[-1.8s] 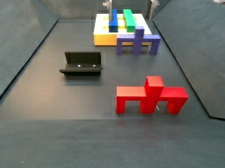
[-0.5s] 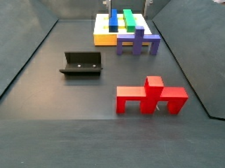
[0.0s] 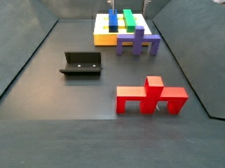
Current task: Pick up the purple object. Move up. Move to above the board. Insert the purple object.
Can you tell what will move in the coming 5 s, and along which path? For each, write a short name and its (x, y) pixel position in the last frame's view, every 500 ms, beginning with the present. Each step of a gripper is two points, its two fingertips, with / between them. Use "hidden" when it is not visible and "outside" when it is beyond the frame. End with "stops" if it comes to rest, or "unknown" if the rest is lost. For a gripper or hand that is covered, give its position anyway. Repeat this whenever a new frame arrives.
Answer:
gripper: (114, 13)/(141, 12) (116, 13)/(141, 12) (118, 17)/(143, 17) (122, 21)/(145, 20) (125, 27)/(148, 26) (128, 31)/(151, 29) (130, 34)/(152, 32) (128, 32)/(151, 32) stops

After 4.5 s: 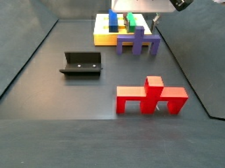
purple three-legged block: (139, 40) (139, 40) (139, 40) (140, 40) (138, 38) (139, 27) hidden hidden hidden hidden (122, 0)
gripper: (128, 31)/(150, 31) (128, 32)/(151, 32) (134, 32)/(144, 31) (134, 31)/(144, 31) (133, 30)/(143, 30) (134, 17)/(144, 17) outside outside outside outside outside

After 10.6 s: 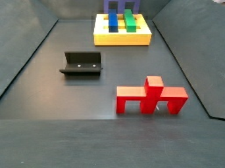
purple three-legged block: (122, 2) (122, 3) (122, 5) (121, 7) stops

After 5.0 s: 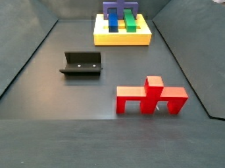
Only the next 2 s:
purple three-legged block: (120, 6) (121, 6) (121, 7) (121, 10) (121, 12)
gripper: outside outside outside outside (116, 5)/(124, 5)

